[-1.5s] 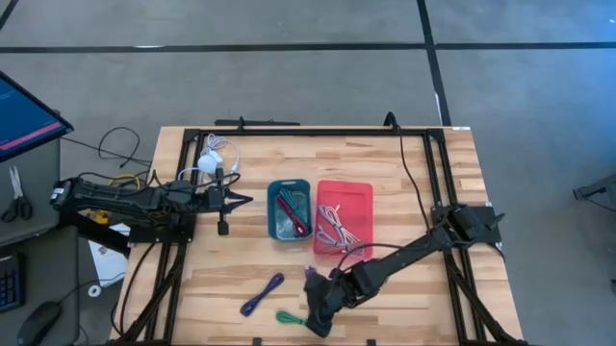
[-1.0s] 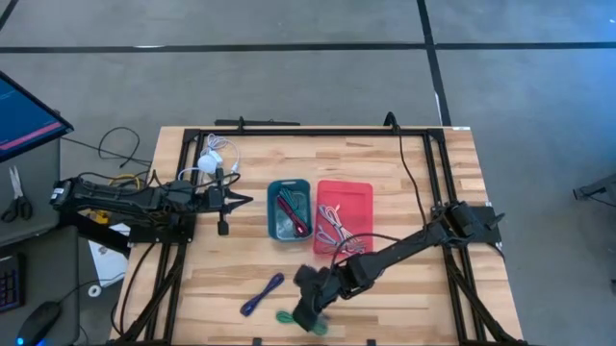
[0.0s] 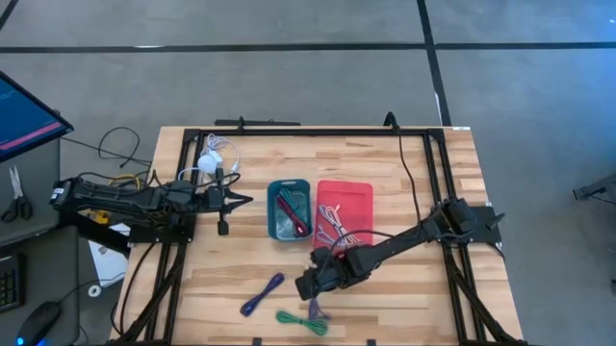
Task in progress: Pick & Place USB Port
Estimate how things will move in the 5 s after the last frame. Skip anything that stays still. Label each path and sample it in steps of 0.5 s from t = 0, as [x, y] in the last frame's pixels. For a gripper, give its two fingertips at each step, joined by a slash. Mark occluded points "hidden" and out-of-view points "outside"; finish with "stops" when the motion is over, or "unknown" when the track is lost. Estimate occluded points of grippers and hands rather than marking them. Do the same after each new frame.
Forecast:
light purple cable bundle: [314, 292] [314, 292] [314, 292] [312, 294] [306, 297] [303, 294] [301, 272] [301, 248] [311, 226] [320, 215] [322, 215]
pink tray: [344, 219] [344, 218] [344, 218] [340, 217] [332, 216] stops
teal bin: [290, 210] [290, 210] [290, 210] [287, 209] [280, 209] stops
robot's right gripper: [308, 288]/[322, 282] [305, 288]/[319, 284] [303, 286]/[313, 283] [302, 286]/[307, 285] [298, 287]/[299, 287] [296, 286]/[296, 286] [294, 259]/[294, 259] [294, 238]/[294, 238] [303, 221]/[303, 221] [313, 207]/[313, 207] [320, 208]/[320, 208]

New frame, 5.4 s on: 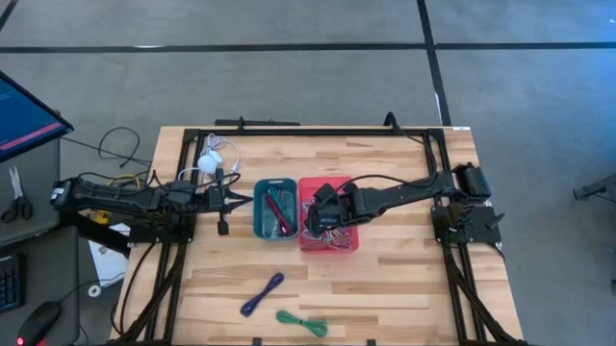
robot's left gripper: [253, 199]/[253, 199] [253, 199]/[253, 199] [253, 199]/[253, 199] [253, 198]/[253, 198] [255, 200]/[255, 200] [260, 203]/[260, 204] [261, 203]/[261, 204] [261, 203]/[261, 204] [261, 203]/[261, 203] [262, 198]/[262, 198] [267, 209]/[267, 209]
robot's right gripper: [322, 208]/[323, 207] [322, 209]/[324, 207] [329, 197]/[333, 194] [356, 199]/[358, 196] [351, 231]/[351, 226] [353, 226]/[353, 222] [341, 226]/[341, 222] [332, 224]/[332, 220] [331, 224]/[331, 220] [331, 224]/[331, 219] [331, 214]/[331, 210]

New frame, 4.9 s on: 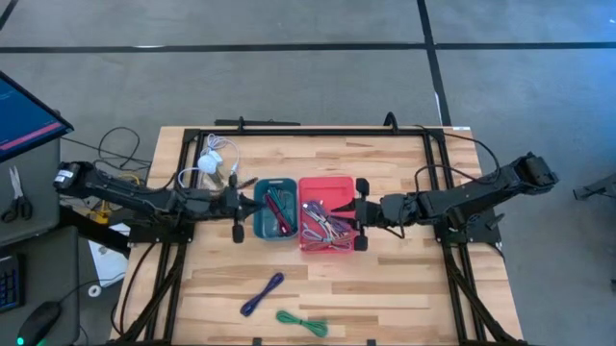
robot's left gripper: [267, 204]/[267, 204] [260, 213]/[261, 213] [273, 226]/[273, 226] [274, 244]/[274, 244] [270, 258]/[270, 258] [277, 262]/[277, 262] [279, 271]/[279, 271] [270, 287]/[270, 287] [269, 280]/[272, 284] stops
robot's right gripper: [330, 218]/[330, 214] [348, 212]/[348, 210] [357, 210]/[357, 209] stops

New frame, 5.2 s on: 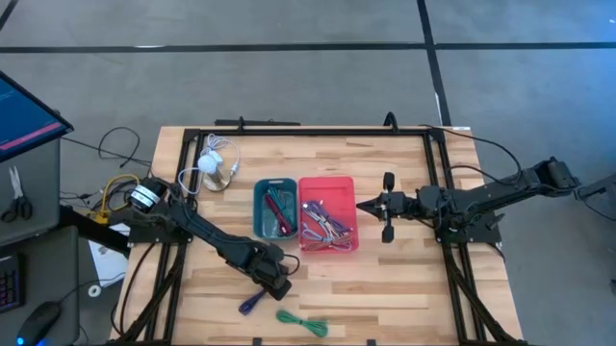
dark blue cable bundle: [261, 293] [276, 290] [284, 231] [278, 209] [275, 203] [272, 207] stops
robot's left gripper: [270, 281]/[271, 282] [287, 279]/[288, 279] [289, 223]/[289, 224] [285, 184]/[285, 184] [279, 189]/[279, 189] [276, 196]/[277, 196] [274, 193]/[278, 197] [289, 190]/[292, 194] [294, 221]/[294, 226] [299, 237]/[299, 242] [295, 259]/[295, 263]

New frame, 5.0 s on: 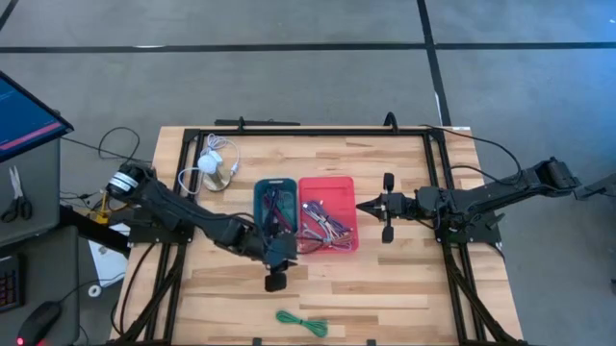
green cable bundle: [302, 323] [302, 323] [302, 323] [302, 323] [302, 323] [302, 323] [302, 323] [303, 322] [304, 320] [308, 316] [320, 293]
robot's left gripper: [295, 259]/[295, 263] [304, 280]/[303, 285] [291, 301]/[291, 306] [291, 313]/[291, 317] [290, 315]/[290, 320] [292, 314]/[292, 319] [292, 310]/[293, 322] [286, 309]/[286, 320] [284, 310]/[285, 317] [291, 319]/[291, 320] [301, 293]/[301, 294]

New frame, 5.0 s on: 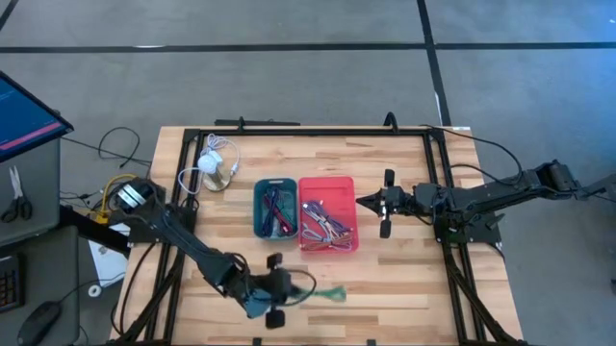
green cable bundle: [320, 293] [333, 227] [325, 207] [320, 210] stops
robot's left gripper: [301, 293]/[301, 294] [317, 232]/[317, 232] [313, 210]/[313, 210] [308, 211]/[309, 212] [310, 208]/[312, 213] [300, 217]/[301, 224] [252, 193]/[255, 199] [244, 190]/[246, 197] [247, 192]/[250, 198] [244, 203]/[245, 211] [233, 204]/[233, 212]
robot's right gripper: [356, 201]/[356, 200] [356, 201]/[356, 201] [356, 200]/[356, 200] [356, 196]/[356, 196] [356, 195]/[356, 195] [356, 202]/[356, 202] [360, 188]/[360, 188] [368, 181]/[368, 181] [366, 190]/[366, 190] [372, 191]/[372, 191] [389, 194]/[389, 193]

